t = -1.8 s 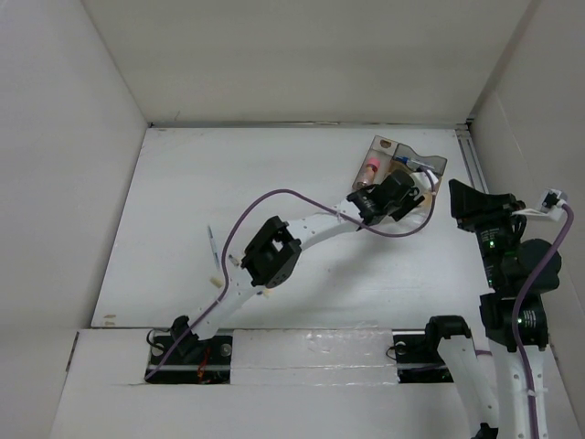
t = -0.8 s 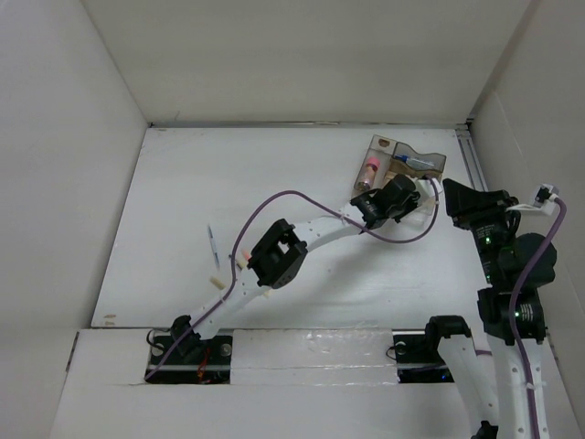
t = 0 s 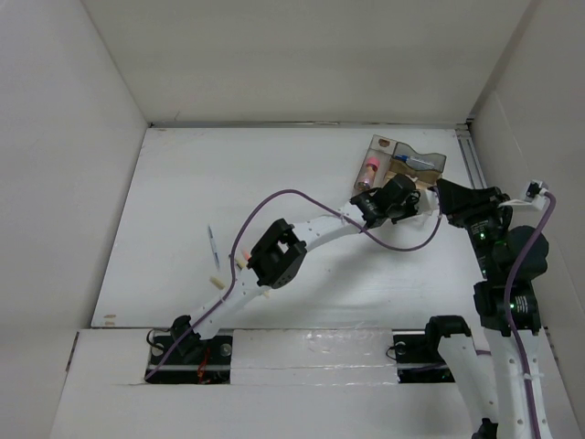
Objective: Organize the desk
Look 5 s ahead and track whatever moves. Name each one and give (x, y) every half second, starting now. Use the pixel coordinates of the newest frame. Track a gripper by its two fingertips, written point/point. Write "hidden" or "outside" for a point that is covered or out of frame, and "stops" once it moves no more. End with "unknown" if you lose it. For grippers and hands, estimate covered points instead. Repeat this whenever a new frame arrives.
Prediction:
robot's left gripper: (408, 205)/(408, 208) (412, 192)/(412, 195) (407, 189)/(408, 192) (404, 177)/(407, 188) (404, 184)/(408, 195) (410, 154)/(418, 161) (366, 180)/(376, 180) (390, 195)/(398, 195) (388, 203)/(396, 203) (392, 209)/(400, 208) (400, 203)/(406, 203)

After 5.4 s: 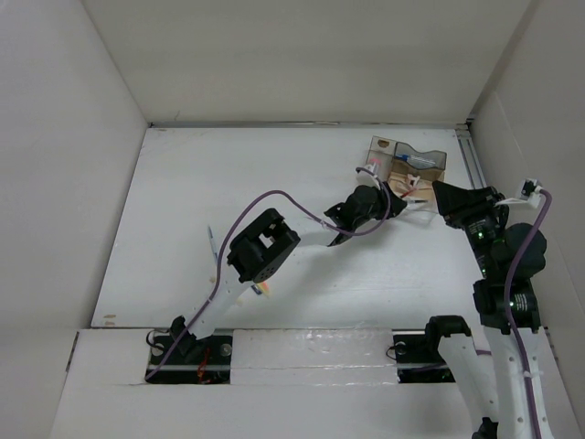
orange highlighter: (256, 270) (256, 270) (256, 270) (256, 270) (256, 270) (257, 270) (272, 259) (293, 244) (348, 205) (409, 189) (410, 194)
robot's left gripper: (400, 203)/(407, 203) (406, 191)/(414, 189) (384, 187)/(393, 186) (344, 160)/(353, 162) (259, 154)/(266, 153) (242, 164)/(249, 164) (233, 166)/(240, 165) (232, 168)/(240, 168) (248, 169)/(257, 170) (270, 172)/(279, 174) (276, 172)/(284, 174)
robot's right gripper: (434, 180)/(438, 182) (434, 181)/(438, 184) (427, 185)/(427, 185) (366, 201)/(366, 201) (292, 242)/(296, 241) (251, 276)/(256, 272) (255, 270)/(259, 268) (280, 254)/(280, 254) (368, 187)/(368, 187) (424, 183)/(424, 183) (410, 198)/(410, 198)

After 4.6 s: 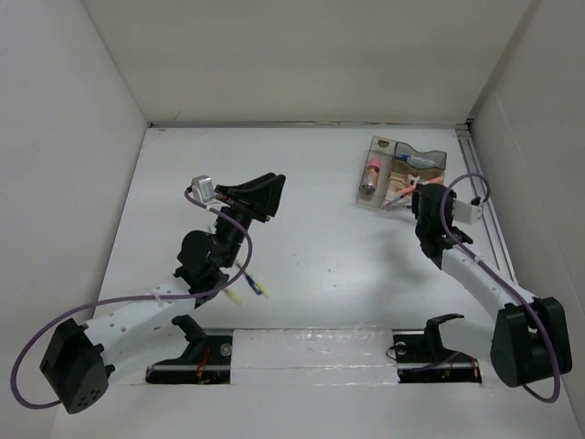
orange highlighter: (419, 187) (409, 196) (407, 200) stops
dark blue pen: (245, 274) (245, 274) (245, 274) (245, 274) (245, 274) (245, 274) (245, 274) (245, 274) (234, 285) stops
robot's left gripper: (273, 172)/(281, 174) (276, 172)/(284, 174) (277, 171)/(284, 174) (281, 173)/(289, 175) (285, 174)/(292, 176) (266, 179)/(271, 185) (241, 181)/(247, 189) (239, 179)/(245, 187) (245, 179)/(253, 186) stops
robot's right gripper: (420, 186)/(420, 186) (410, 198)/(410, 198) (412, 199)/(412, 199) (414, 191)/(412, 198) (401, 178)/(401, 179) (288, 181)/(288, 181) (235, 238)/(242, 236) (243, 272)/(249, 270) (249, 273)/(254, 271) (249, 277)/(255, 274) (251, 283)/(258, 279)

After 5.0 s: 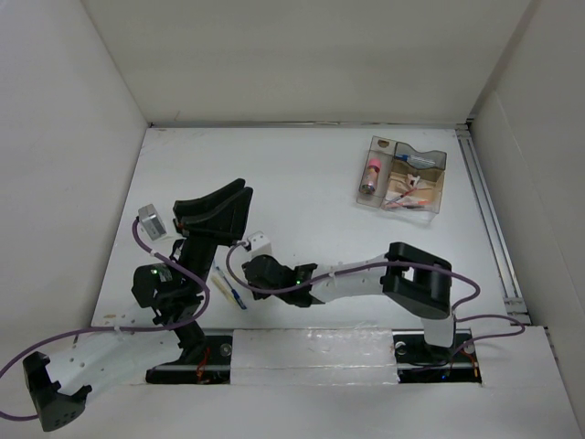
yellow highlighter: hidden (247, 285) hidden hidden (416, 187) (413, 195) (410, 200) stops
robot's left gripper: (243, 179)/(250, 186) (243, 179)/(250, 186) (247, 178)/(254, 185) (253, 178)/(261, 185) (256, 178)/(264, 185) (260, 179)/(268, 186) (263, 179)/(270, 186) (267, 180)/(274, 187) (275, 181)/(283, 188) stops
robot's right gripper: (250, 284)/(258, 280) (249, 286)/(254, 283) (272, 279)/(273, 279) (326, 209)/(326, 209) (413, 189)/(413, 189) (410, 194)/(410, 194) (415, 185)/(411, 195) (396, 173)/(396, 173) (407, 170)/(407, 170) (415, 195)/(421, 201) (414, 193)/(415, 194)

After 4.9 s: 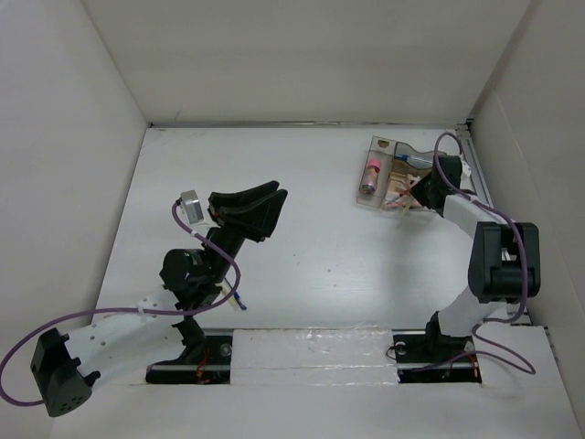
robot's left gripper: (276, 181)/(283, 188) (276, 181)/(284, 188) (278, 182)/(285, 189) (279, 182)/(286, 189) (277, 182)/(285, 189) (278, 182)/(285, 189) (279, 182)/(287, 189) (279, 181)/(286, 188) (280, 181)/(287, 188) (267, 181)/(274, 188) (246, 183)/(247, 184)
robot's right gripper: (413, 191)/(415, 193) (420, 198)/(420, 198) (418, 199)/(420, 201) (423, 198)/(423, 199) (397, 212)/(397, 212) (391, 218)/(391, 218) (404, 190)/(404, 190) (389, 193)/(389, 193) (376, 200)/(379, 203) (291, 208)/(291, 208) (242, 247)/(252, 243)

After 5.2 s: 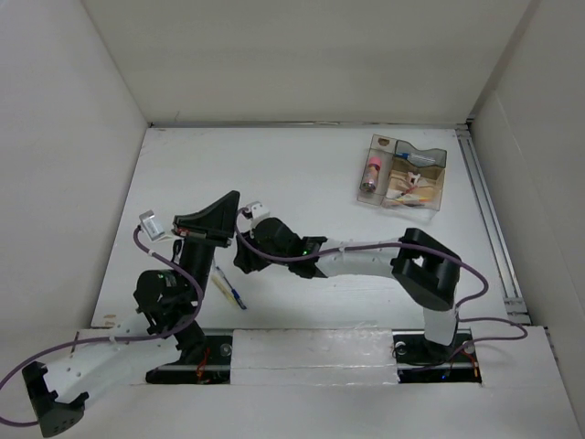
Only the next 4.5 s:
dark blue pen: (231, 288) (231, 288) (234, 285) (243, 276) (246, 275) (265, 268) (345, 201) (400, 189) (414, 200) (414, 198)
robot's left gripper: (236, 190)/(237, 190) (222, 188)/(223, 188) (219, 187)/(221, 188) (221, 187)/(223, 188) (223, 187)/(225, 188) (224, 187)/(226, 188) (233, 187)/(235, 188) (236, 186)/(238, 187) (242, 185)/(244, 186) (244, 184)/(247, 185)
robot's right gripper: (234, 262)/(245, 256) (229, 290)/(234, 286) (234, 285)/(239, 282) (247, 276)/(249, 275) (246, 279)/(253, 275) (267, 270)/(267, 270) (344, 204)/(344, 204) (399, 190)/(399, 190) (412, 202)/(412, 202) (412, 199)/(412, 199)

